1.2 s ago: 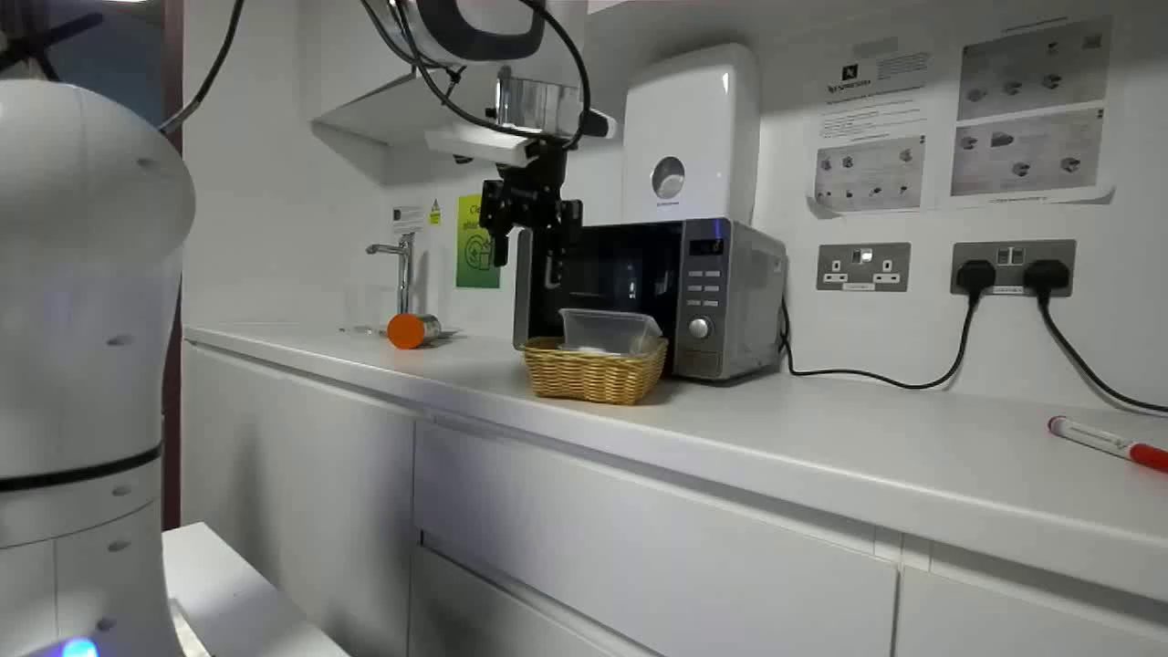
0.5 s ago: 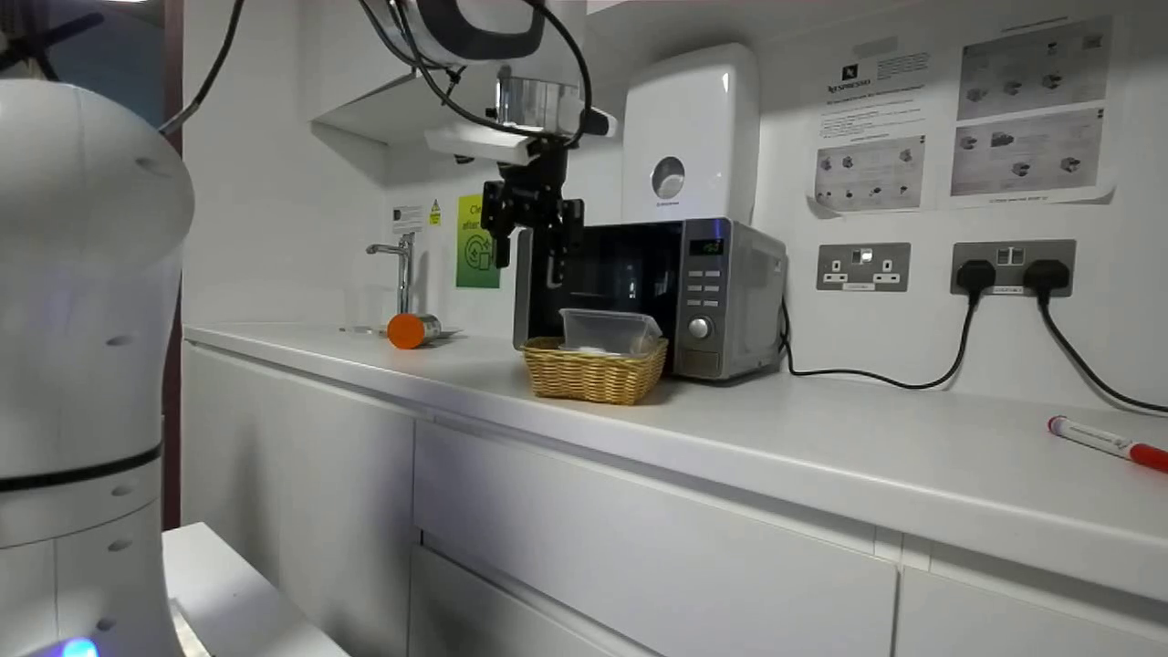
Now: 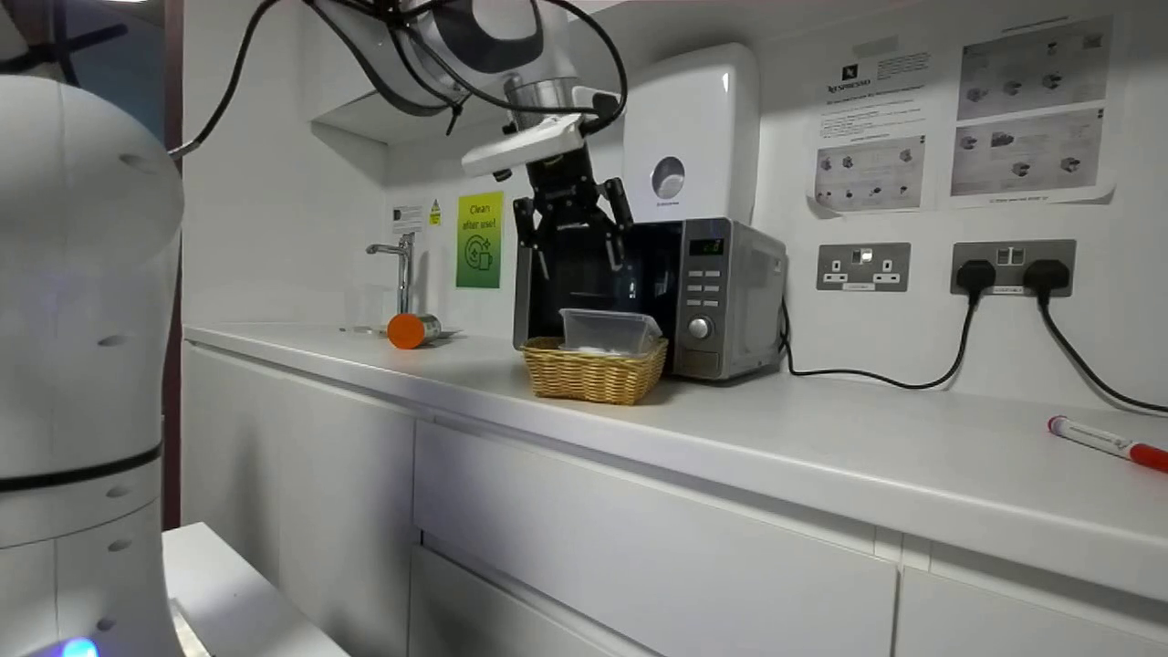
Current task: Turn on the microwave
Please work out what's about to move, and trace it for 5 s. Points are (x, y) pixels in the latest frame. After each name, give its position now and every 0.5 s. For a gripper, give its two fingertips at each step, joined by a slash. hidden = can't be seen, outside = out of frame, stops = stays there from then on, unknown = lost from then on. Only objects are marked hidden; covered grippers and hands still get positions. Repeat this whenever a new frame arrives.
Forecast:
gripper: (615, 269)/(555, 278) (645, 264)/(604, 281) (662, 262)/(656, 265) (689, 266)/(689, 267) (694, 283)/(694, 284) (700, 294)/(699, 294) (700, 296)/(699, 296) (699, 296)/(699, 296) (699, 292)/(699, 293) (689, 293)/(689, 293) (677, 294)/(677, 294)

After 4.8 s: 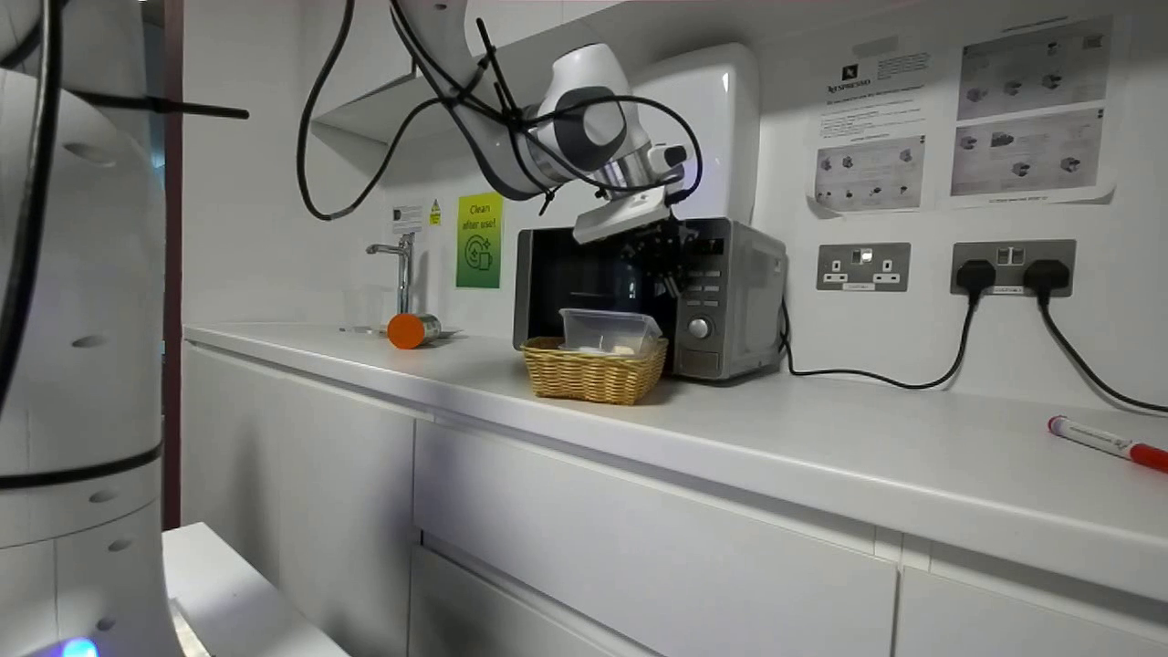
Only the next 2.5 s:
gripper: (678, 294)/(677, 294) (660, 303)/(658, 303) (629, 312)/(629, 312) (611, 290)/(611, 290) (590, 297)/(582, 296) (599, 301)/(559, 296)

